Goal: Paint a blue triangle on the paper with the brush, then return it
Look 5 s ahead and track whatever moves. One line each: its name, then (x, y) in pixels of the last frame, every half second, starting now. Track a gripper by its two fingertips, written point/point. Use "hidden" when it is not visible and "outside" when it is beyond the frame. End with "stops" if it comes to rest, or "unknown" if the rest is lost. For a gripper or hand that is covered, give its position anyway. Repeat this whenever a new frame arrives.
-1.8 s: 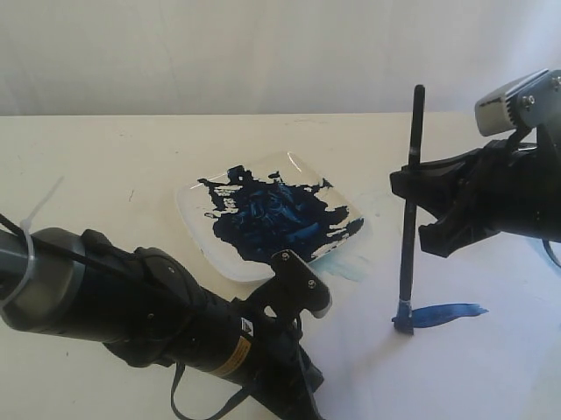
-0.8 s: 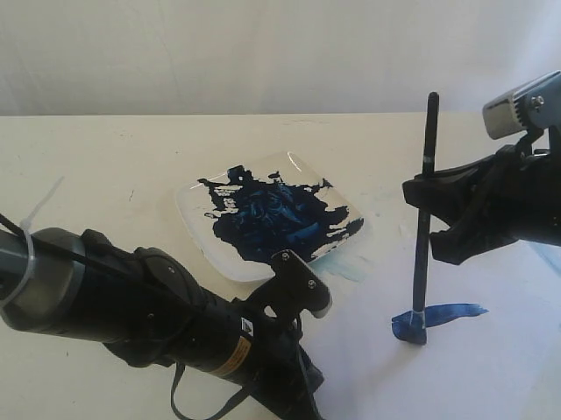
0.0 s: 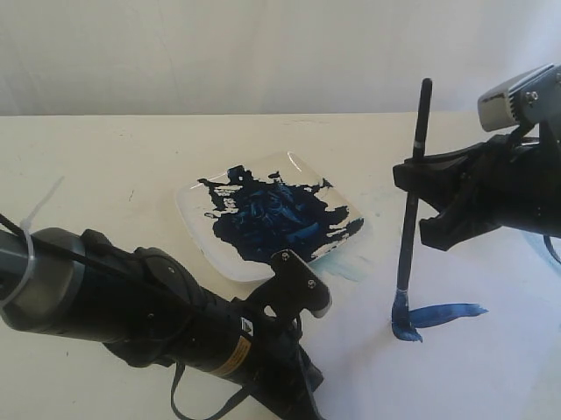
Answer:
black paintbrush: (413, 204) (425, 204) (430, 220) (437, 225) (451, 229) (478, 238) (497, 260) (508, 292) (514, 320) (522, 348) (523, 315)
robot's right gripper: (394, 176)/(402, 170) (405, 177)/(414, 172) (409, 193)/(418, 188) (415, 201)/(424, 196) (427, 198)/(436, 193) (460, 214)/(470, 209) (479, 240)/(490, 234) (500, 262)/(511, 256) (518, 279)/(530, 273) (542, 296)/(554, 289) (549, 289)/outside

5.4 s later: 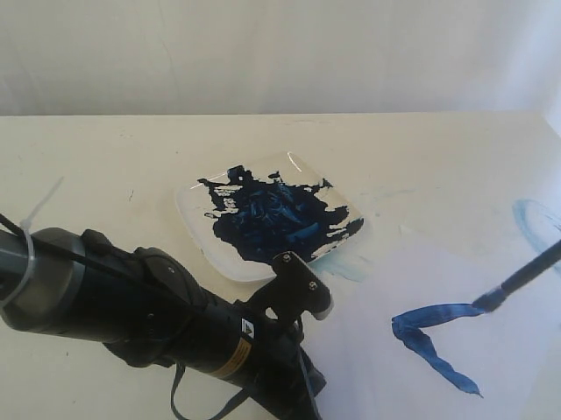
black paintbrush: (522, 276) (529, 258) (523, 244) (516, 234) (503, 210) (492, 185) (511, 218) (527, 250) (521, 254) (521, 264) (518, 272)
robot's right gripper: outside outside (542, 182)/(555, 177) (524, 190)/(536, 185) (503, 181)/(514, 175) (476, 139)/(486, 134) (559, 138)/outside outside (547, 198)/(558, 193) (548, 204)/(559, 199) (545, 213)/(557, 208)

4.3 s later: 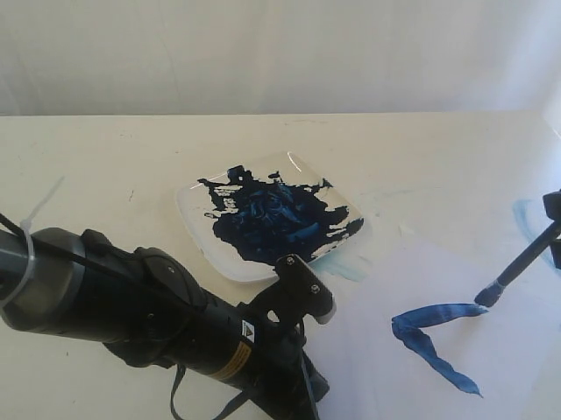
black paintbrush: (522, 261) (520, 269) (517, 277) (514, 285) (514, 303) (514, 321) (514, 339) (506, 241) (474, 163) (452, 108) (405, 121)
robot's left gripper: (320, 391)/(322, 394) (320, 391)/(322, 394) (320, 391)/(322, 394) (320, 391)/(322, 394) (321, 392)/(323, 395) (321, 394)/(324, 397) (322, 395)/(325, 398) (325, 347)/(328, 349) (227, 120)/(229, 122) (32, 106)/(34, 107) (27, 182)/(30, 183)
robot's right gripper: (548, 204)/(559, 199) (546, 210)/(557, 205) (539, 220)/(550, 215) (531, 236)/(541, 231) (525, 256)/(535, 251) (532, 282)/(542, 276) (536, 284)/(547, 278) outside (557, 99)/outside (556, 38)/outside (509, 19)/(515, 28)

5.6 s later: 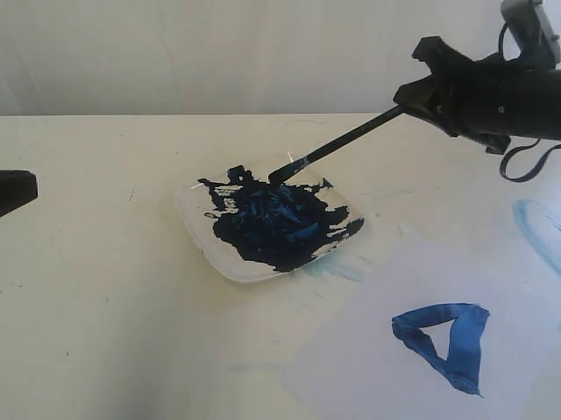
black paintbrush: (349, 137) (309, 164) (322, 183) (335, 190) stops
robot's left gripper: (28, 183)/(31, 184) (32, 185)/(34, 186) (32, 185)/(34, 186) (32, 185)/(34, 186) (32, 185)/(34, 186) (12, 177)/(15, 177) stops
robot's right gripper: (395, 97)/(401, 103) (352, 131)/(356, 138) (362, 159)/(366, 166) (365, 156)/(385, 186) (396, 146)/(418, 182) (509, 138)/(509, 138) outside outside outside outside outside

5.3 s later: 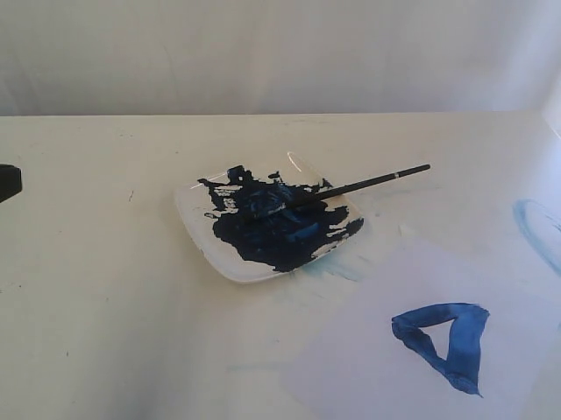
robot's left gripper: (13, 177)/(16, 177) (13, 177)/(16, 177) (13, 177)/(16, 177) (16, 177)/(19, 178) outside outside outside outside outside outside outside

